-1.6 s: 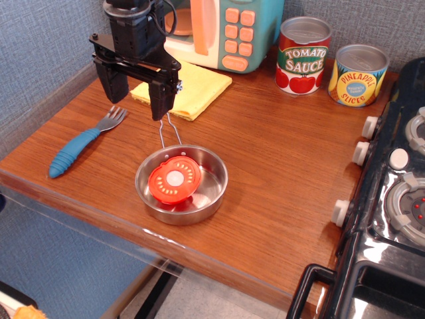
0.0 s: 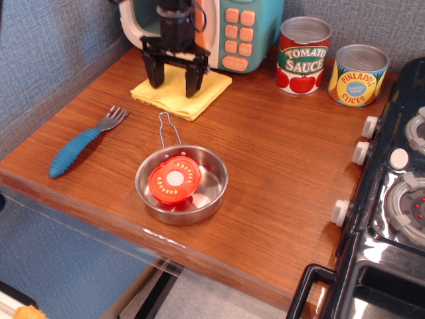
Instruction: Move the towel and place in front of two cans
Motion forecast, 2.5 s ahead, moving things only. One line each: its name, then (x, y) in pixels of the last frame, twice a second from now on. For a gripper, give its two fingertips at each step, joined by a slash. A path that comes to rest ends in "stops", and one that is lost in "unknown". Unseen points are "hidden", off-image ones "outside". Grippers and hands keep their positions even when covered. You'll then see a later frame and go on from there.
yellow folded towel: (181, 89) (194, 95) (232, 106) (282, 119) (297, 127) (303, 131)
black robot gripper: (156, 87)/(191, 96) (170, 95)/(205, 105) (206, 105)/(243, 116) (255, 114)/(294, 129) (270, 118)/(312, 133) (276, 120)/(321, 134)

